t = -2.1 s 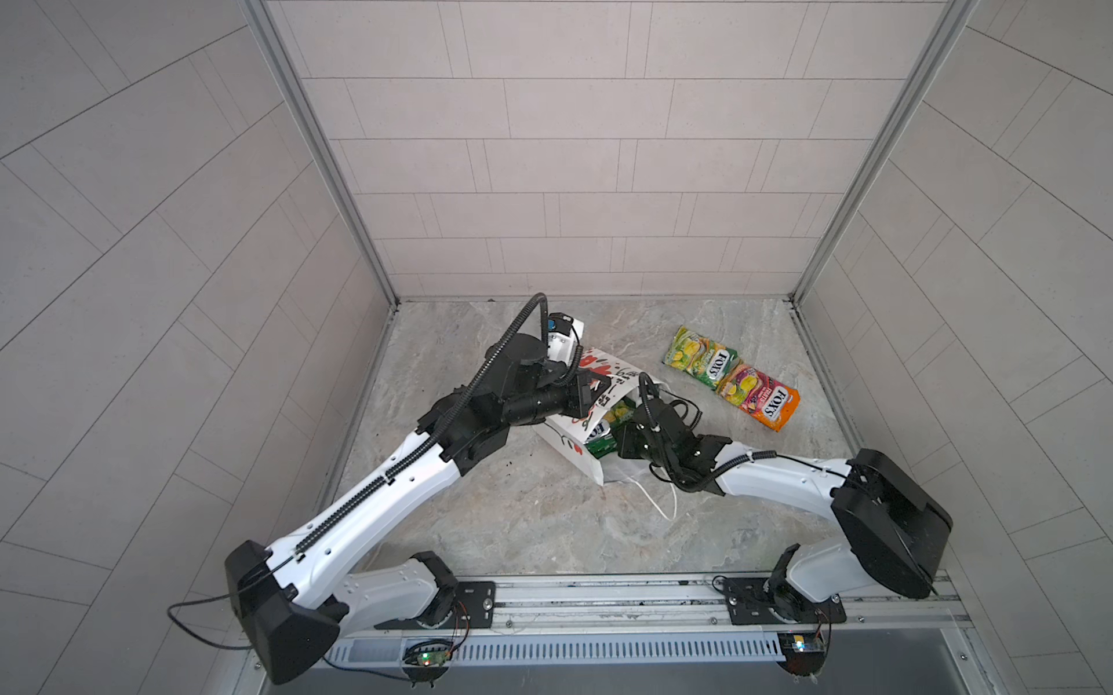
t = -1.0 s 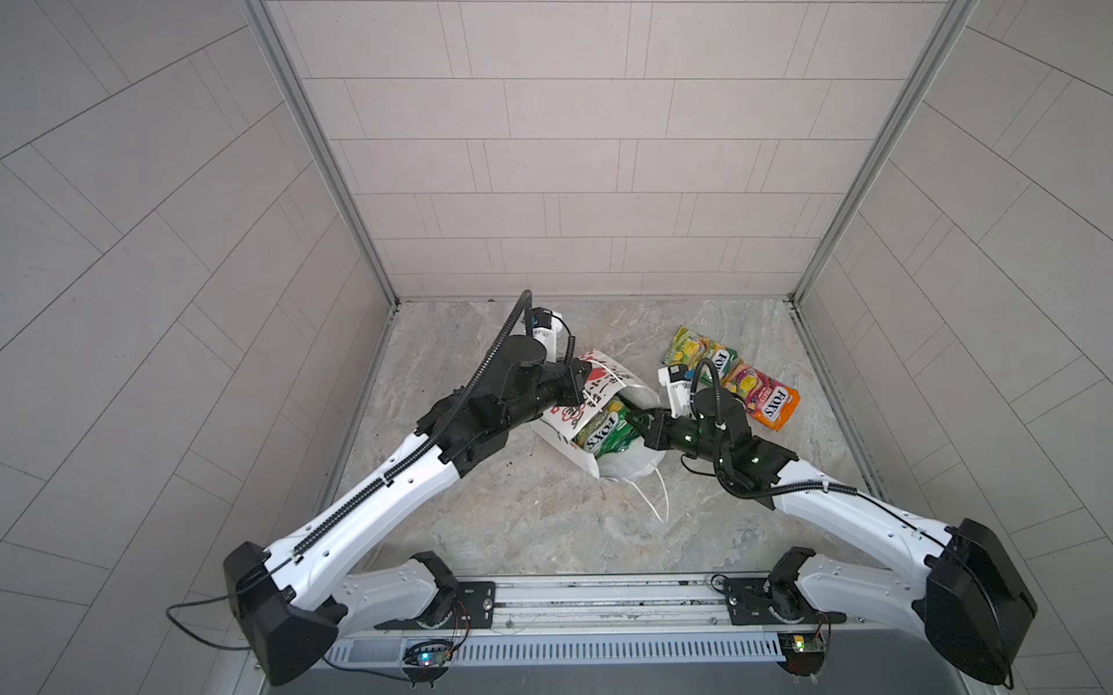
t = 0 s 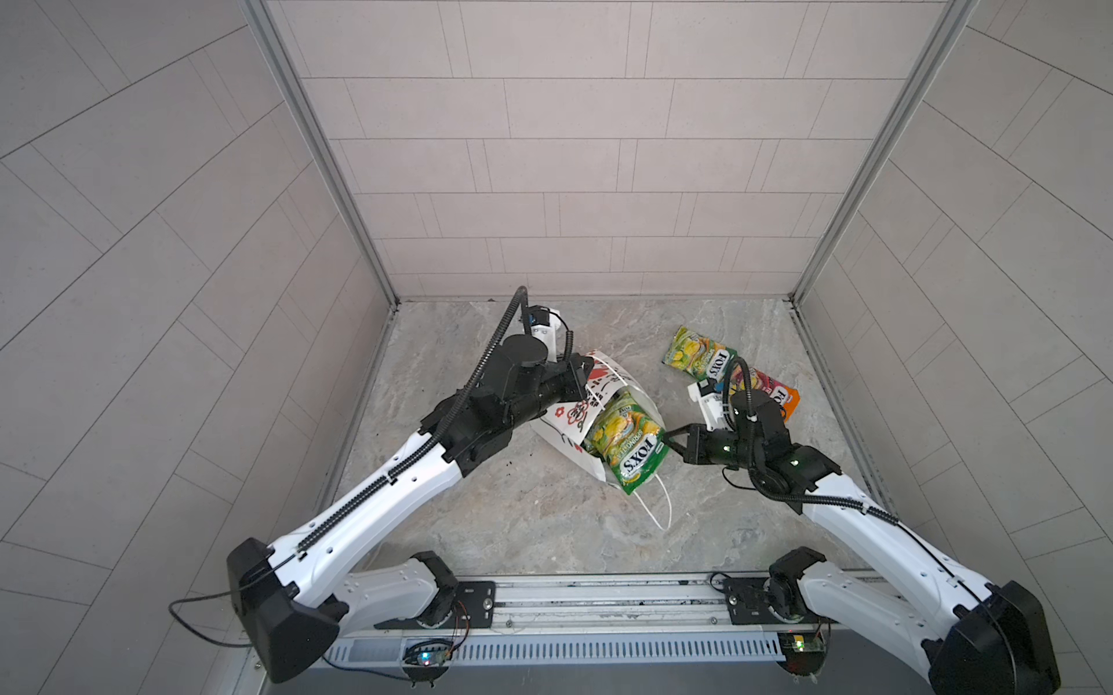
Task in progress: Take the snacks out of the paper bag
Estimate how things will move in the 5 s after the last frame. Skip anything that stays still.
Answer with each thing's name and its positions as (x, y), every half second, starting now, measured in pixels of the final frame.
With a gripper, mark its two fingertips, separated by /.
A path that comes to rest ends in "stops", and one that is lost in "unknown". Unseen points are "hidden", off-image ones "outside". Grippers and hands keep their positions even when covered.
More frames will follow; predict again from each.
white paper bag: (591, 415) (591, 415) (589, 412) (586, 408) (585, 404) (583, 400) (583, 394) (583, 386) (580, 390) (573, 399) (569, 408)
green and yellow candy packet: (626, 441) (628, 448) (641, 437) (654, 426) (660, 425) (664, 427) (675, 420) (687, 401) (704, 408) (682, 417) (682, 417)
yellow and green candy packet: hidden hidden hidden (593, 414) (592, 410) (590, 407) (590, 400) (583, 389) (578, 393) (568, 399) (562, 407)
right gripper: (661, 434)/(661, 440) (663, 445)/(663, 450) (670, 426)/(670, 431) (678, 407)/(678, 412) (685, 401)/(685, 407) (691, 398)/(691, 403) (706, 393)/(706, 398) (722, 375)/(722, 381) (732, 384)/(732, 390) (718, 397)/(722, 405) (707, 391)/(717, 409)

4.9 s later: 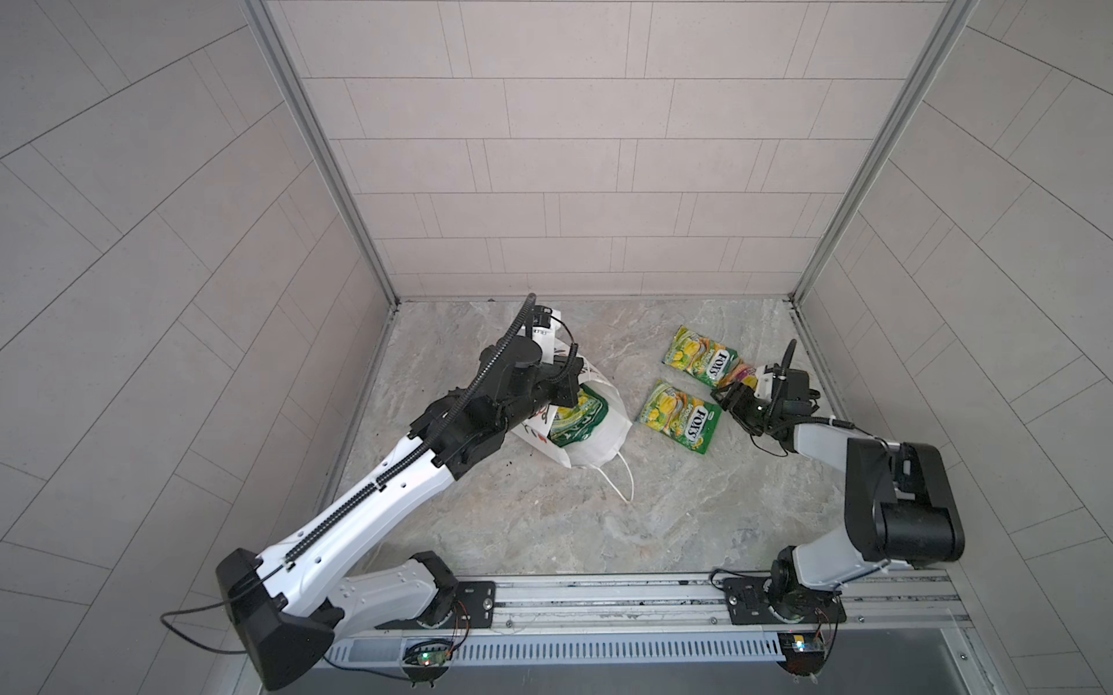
yellow and green candy packet: (562, 407) (563, 407) (567, 407) (576, 407) (578, 407) stops
left gripper: (583, 360)/(583, 365) (586, 364)/(586, 369) (591, 355)/(591, 360) (594, 347)/(594, 352) (597, 347)/(597, 352) (602, 353)/(602, 358) (608, 359)/(608, 364) (611, 362)/(611, 368) (609, 366)/(609, 371) (590, 369)/(590, 374) (563, 372)/(563, 377)
right gripper: (713, 389)/(722, 407) (671, 405)/(684, 424) (623, 437)/(645, 459) (594, 429)/(613, 450) (586, 425)/(603, 446) (584, 422)/(598, 441) (583, 416)/(594, 435) (582, 412)/(591, 430) (581, 412)/(587, 425) stops

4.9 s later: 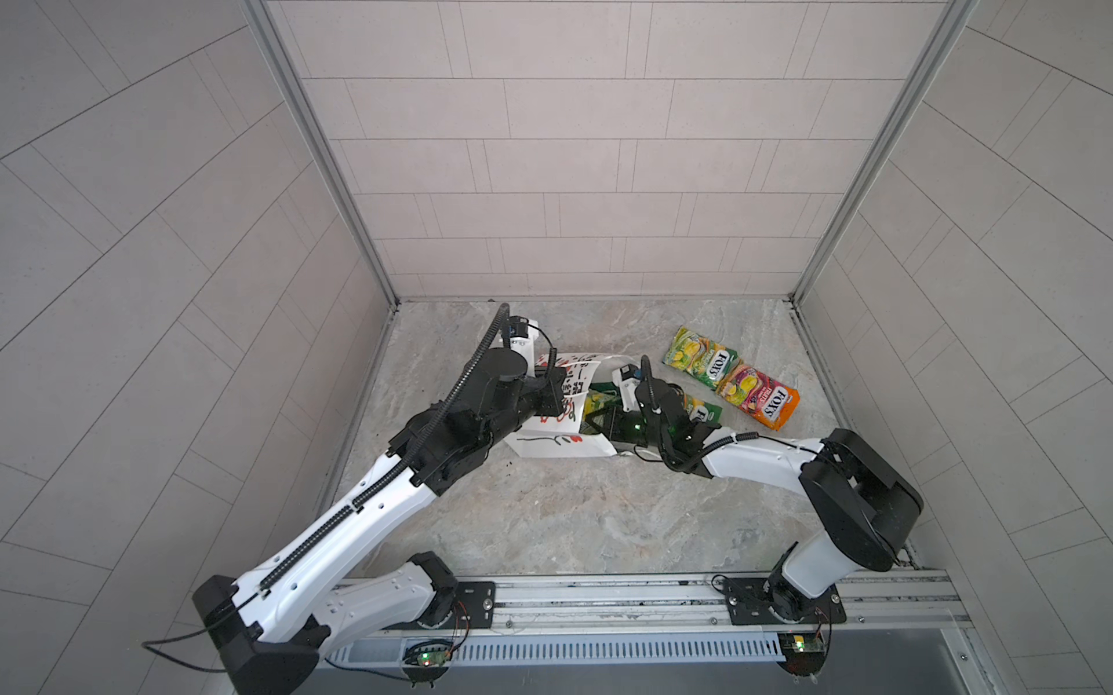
yellow and green candy packet: (583, 408) (596, 409) (613, 401) (633, 386) (677, 376) (740, 387) (756, 419) (744, 435) (736, 439) stops
right gripper: (584, 415)/(586, 420) (601, 413)/(602, 418) (622, 407)/(623, 412) (642, 395)/(642, 400) (684, 386)/(684, 391) (743, 398)/(743, 403) (756, 423)/(756, 428) (746, 434)/(746, 439) (739, 434)/(739, 442) (744, 427)/(743, 447) (761, 418)/(754, 442)

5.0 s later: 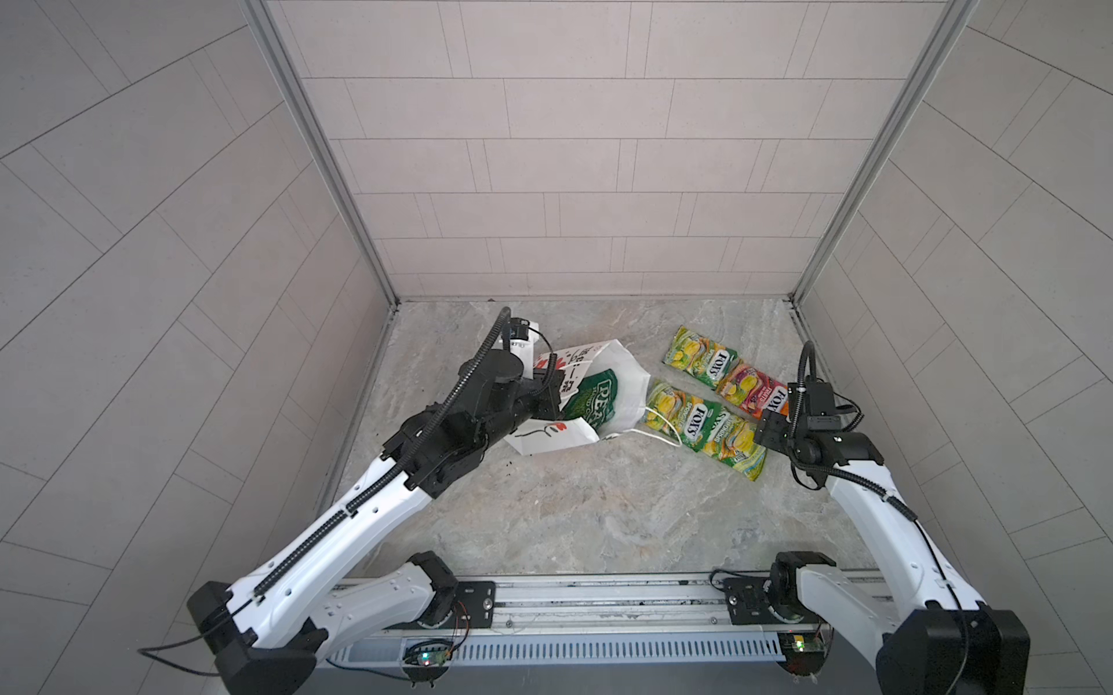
left gripper: (563, 372)/(563, 377) (569, 373)/(569, 379) (578, 371)/(578, 376) (584, 370)/(584, 376) (588, 370)/(588, 375) (592, 371)/(592, 377) (595, 373)/(595, 378) (596, 374)/(596, 379) (596, 374)/(596, 379) (591, 376)/(591, 381) (580, 376)/(580, 382)
right gripper: (762, 417)/(755, 441) (705, 404)/(723, 427) (662, 407)/(683, 431) (619, 422)/(644, 445) (602, 429)/(626, 450) (608, 420)/(622, 443) (603, 415)/(612, 439) (597, 412)/(604, 435) (595, 413)/(599, 428) (591, 415)/(593, 422) (596, 405)/(598, 410)

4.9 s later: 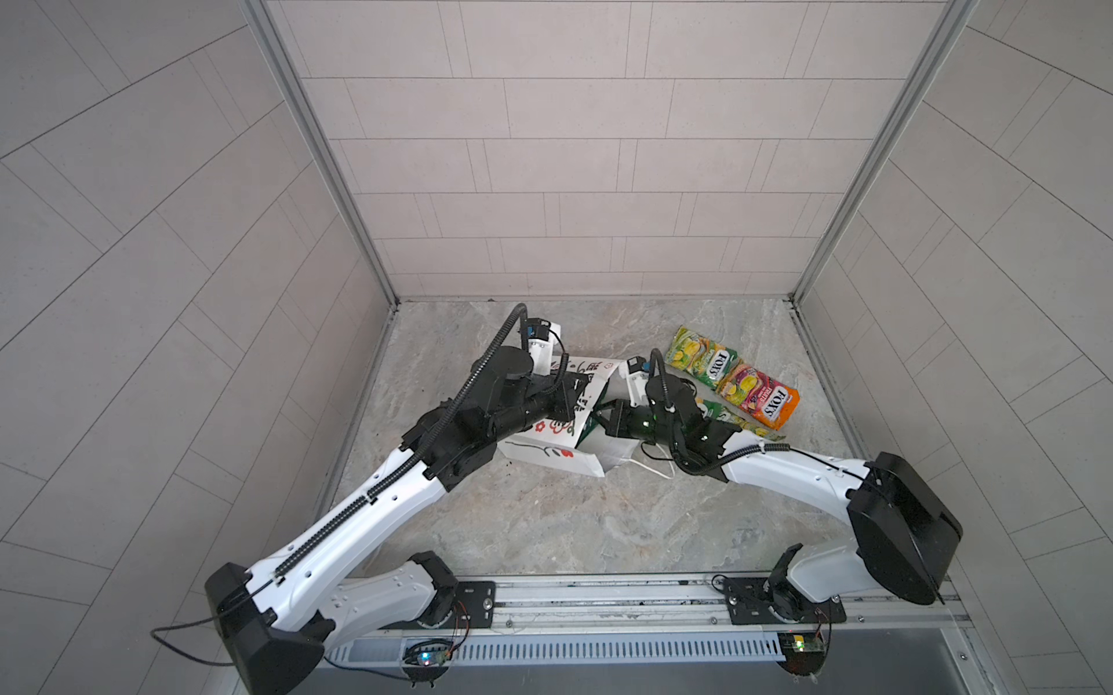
white paper bag: (569, 414) (584, 411) (587, 396) (579, 368) (571, 354) stops
dark green crisp bag: (567, 412) (586, 404) (591, 387) (582, 353) (574, 319) (569, 287) (579, 248) (625, 231) (707, 265) (724, 315) (699, 377)
left gripper: (584, 377)/(584, 382) (568, 375)/(568, 380) (549, 361)/(549, 366) (525, 332)/(525, 337) (515, 315)/(515, 320) (514, 311)/(514, 316) (511, 308)/(511, 313) (508, 301)/(508, 306) stops
right gripper: (591, 408)/(593, 414) (610, 395)/(612, 400) (603, 365)/(605, 370) (584, 322)/(585, 327) (574, 279)/(576, 285) (572, 237)/(574, 242) (587, 192)/(589, 197) (637, 174)/(639, 180) (717, 212)/(719, 218) (734, 269)/(736, 275) (709, 339)/(711, 344)

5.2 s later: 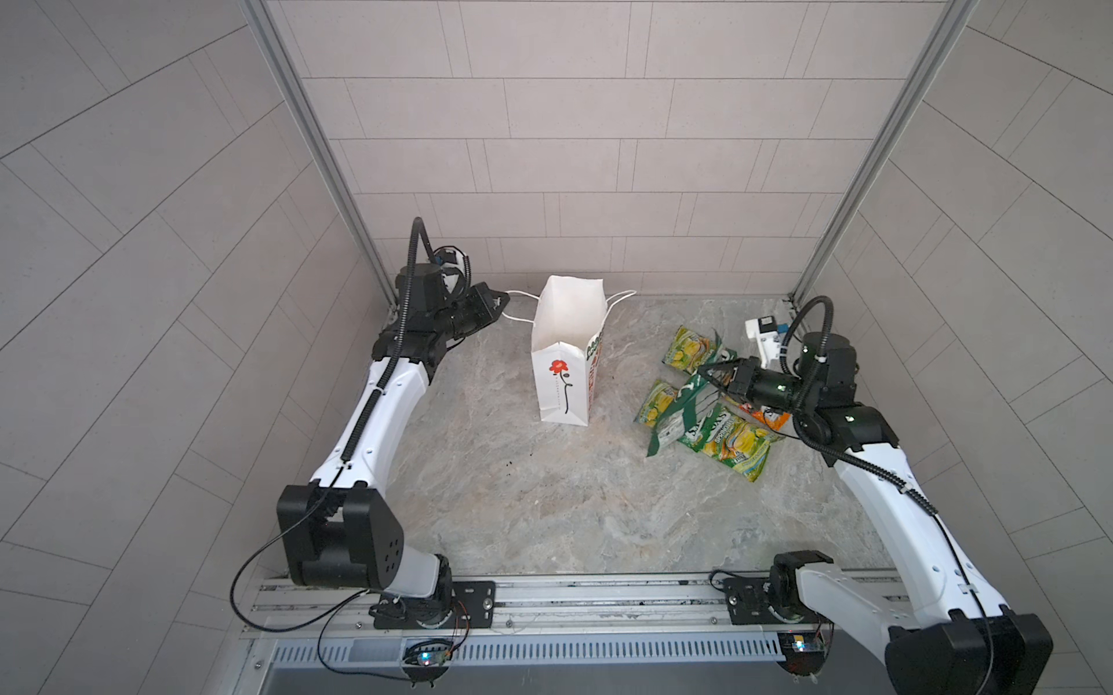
dark green crisp bag: (689, 401) (649, 432) (638, 458) (654, 478) (664, 486) (670, 490) stops
left gripper: (508, 294)/(508, 299) (508, 294)/(508, 299) (508, 294)/(508, 299) (508, 294)/(508, 299) (507, 293)/(508, 299) (504, 292)/(508, 299) (489, 278)/(518, 288) (445, 273)/(475, 271) (424, 332)/(450, 336) (424, 370)/(449, 375) (440, 370)/(468, 375)
right gripper: (699, 367)/(701, 372) (658, 404)/(660, 409) (657, 438)/(659, 443) (690, 477)/(692, 482) (712, 485)/(714, 492) (715, 476)/(717, 493) (725, 462)/(725, 490) (729, 427)/(723, 455) (751, 401)/(746, 430) (758, 394)/(752, 424) (749, 398)/(743, 429)

